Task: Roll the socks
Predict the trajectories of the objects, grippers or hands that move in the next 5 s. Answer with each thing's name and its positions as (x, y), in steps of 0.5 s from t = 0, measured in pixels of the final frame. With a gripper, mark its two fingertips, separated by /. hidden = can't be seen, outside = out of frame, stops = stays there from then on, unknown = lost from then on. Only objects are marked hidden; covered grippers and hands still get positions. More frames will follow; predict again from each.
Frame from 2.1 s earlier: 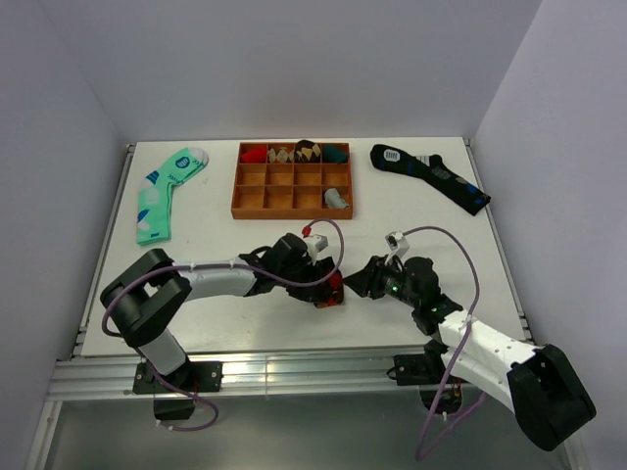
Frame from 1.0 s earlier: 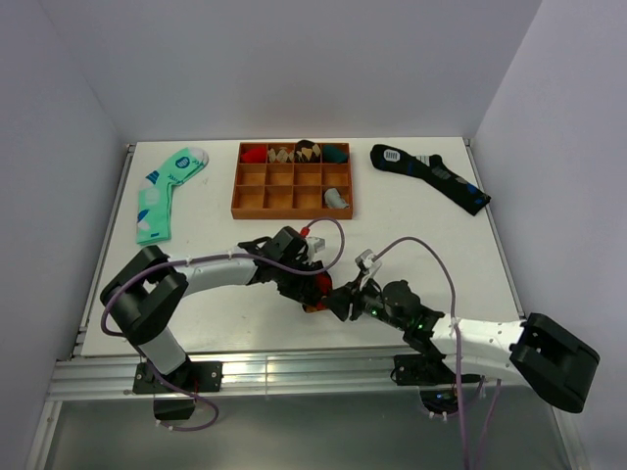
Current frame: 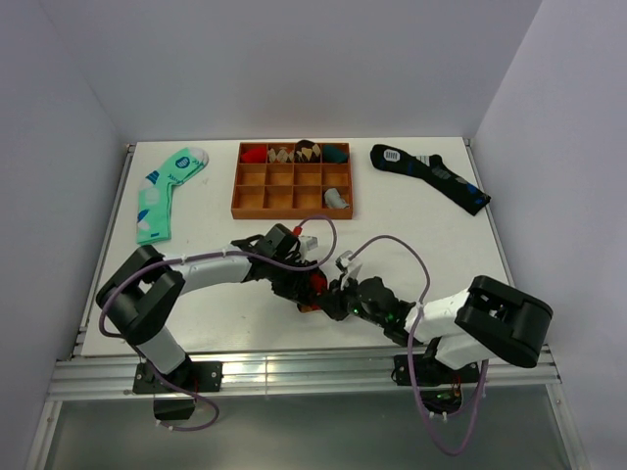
black, red and orange argyle socks: (312, 293) (309, 293) (309, 291) (310, 289) (314, 290) (316, 290) (318, 290) (319, 289) stops
robot's left gripper: (303, 302)/(307, 303) (298, 301)/(304, 303) (298, 296)/(306, 299) (288, 290)/(298, 292) (294, 284)/(303, 286) (301, 290)/(316, 298) (302, 295)/(319, 305) (308, 298)/(324, 309) (311, 296)/(327, 307) (314, 290)/(330, 303) (318, 294)/(332, 306)
robot's right gripper: (314, 300)/(317, 298) (311, 296)/(313, 295) (314, 297)/(317, 296) (315, 296)/(317, 296) (321, 298)/(324, 298) (325, 298)/(328, 297) stops

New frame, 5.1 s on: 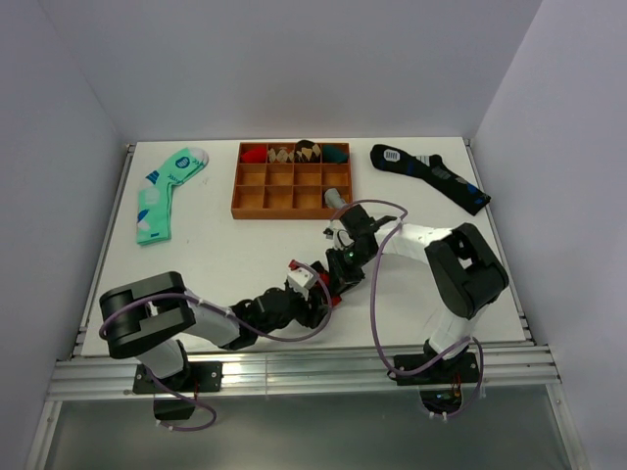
black, red and orange argyle socks: (324, 288) (323, 287) (322, 285) (322, 285) (324, 285) (327, 285) (330, 288) (326, 294) (313, 302) (307, 307) (305, 309)
robot's left gripper: (319, 294)/(332, 306) (314, 291)/(329, 301) (313, 291)/(328, 301) (314, 291)/(327, 300) (320, 295)/(326, 299) (325, 294)/(329, 296) (328, 297)/(331, 297) (324, 303)/(327, 303) (309, 315)/(312, 314) (301, 319)/(304, 318) (301, 321)/(304, 320)
robot's right gripper: (329, 296)/(331, 296) (327, 295)/(329, 295) (324, 293)/(326, 293) (322, 288)/(324, 289) (327, 291)/(329, 292) (330, 288)/(333, 290) (332, 279)/(339, 281) (338, 277)/(345, 277) (326, 293)/(333, 287) (310, 314)/(316, 305) (303, 317)/(310, 307)

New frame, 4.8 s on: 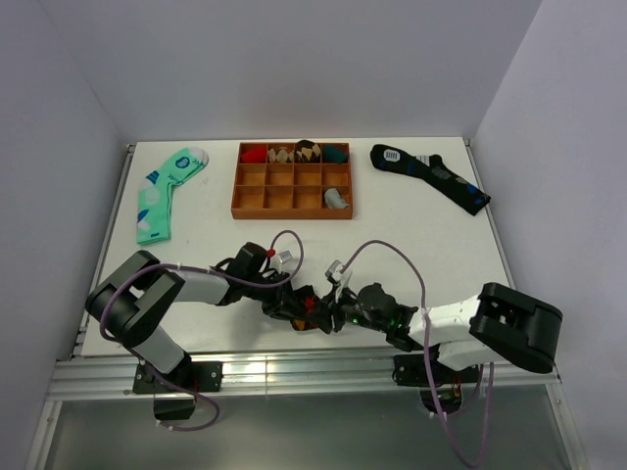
black, red and orange argyle socks: (306, 308) (302, 311) (297, 313) (292, 314) (289, 314) (288, 314) (287, 315) (290, 315) (290, 312) (291, 311) (297, 310)
robot's left gripper: (301, 321)/(304, 320) (298, 321)/(300, 320) (291, 322)/(294, 320) (285, 322)/(288, 320) (280, 320)/(283, 318) (280, 320)/(282, 318) (278, 320)/(280, 318) (283, 315)/(285, 314) (268, 301)/(273, 299) (270, 292)/(276, 292) (279, 305)/(286, 307)
robot's right gripper: (304, 316)/(311, 306) (300, 321)/(307, 311) (295, 326)/(303, 316) (289, 331)/(298, 320) (285, 332)/(294, 322) (290, 329)/(292, 327) (287, 329)/(288, 328) (295, 323)/(296, 323) (295, 320)/(297, 320) (296, 319)/(298, 319) (304, 313)/(306, 313)

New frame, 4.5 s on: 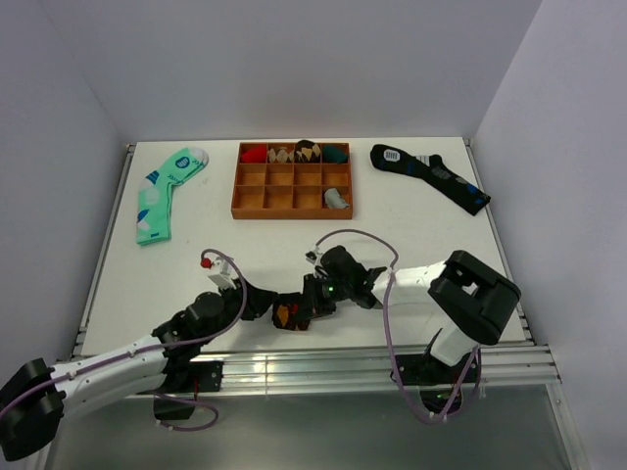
black, red and orange argyle socks: (291, 311) (297, 310) (302, 308) (309, 307) (313, 307) (313, 307) (314, 307) (315, 307) (317, 307) (322, 309) (333, 313)
robot's left gripper: (270, 292)/(276, 292) (279, 305)/(286, 307) (290, 302)/(302, 306) (299, 301)/(315, 310) (305, 304)/(321, 317) (308, 306)/(321, 321) (308, 303)/(322, 317) (309, 306)/(323, 316) (312, 308)/(324, 315) (317, 309)/(327, 314) (329, 313)/(337, 315)
robot's right gripper: (296, 319)/(298, 319) (304, 313)/(306, 313) (308, 311)/(310, 311) (315, 310)/(317, 310) (318, 311)/(320, 311) (318, 311)/(320, 311) (318, 311)/(320, 311) (318, 311)/(320, 311) (320, 311)/(321, 311) (319, 307)/(324, 308) (319, 285)/(327, 285)

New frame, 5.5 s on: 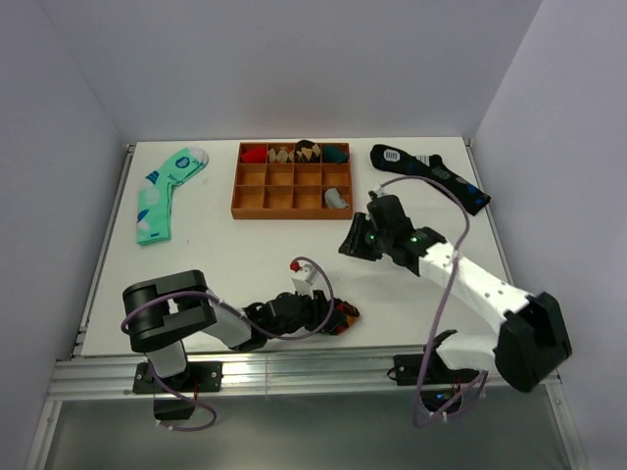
robot's right gripper: (340, 249)/(349, 251) (363, 294)/(370, 298) (356, 304)/(364, 310) (355, 311)/(363, 318) (357, 320)/(365, 327) (351, 320)/(358, 328) (353, 317)/(359, 326) (350, 314)/(357, 321) (350, 312)/(357, 319) stops

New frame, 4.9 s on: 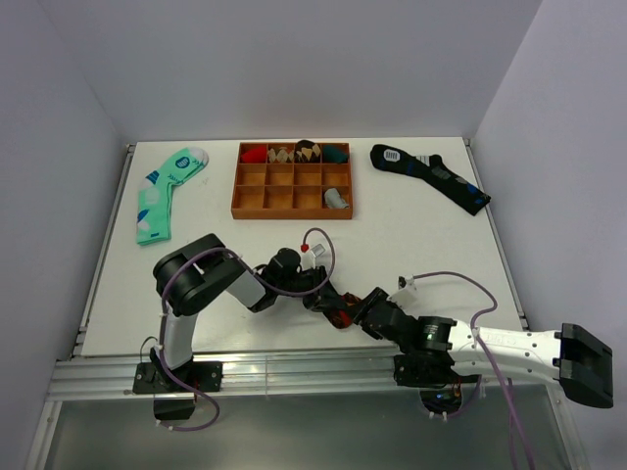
robot's right gripper: (347, 309)/(358, 317) (347, 310)/(361, 318) (339, 305)/(353, 314) (337, 297)/(348, 306) (342, 297)/(351, 304) (345, 299)/(354, 304) (345, 308)/(353, 311) (344, 309)/(351, 312) (345, 309)/(355, 314) (343, 308)/(354, 316) (337, 293)/(346, 300)

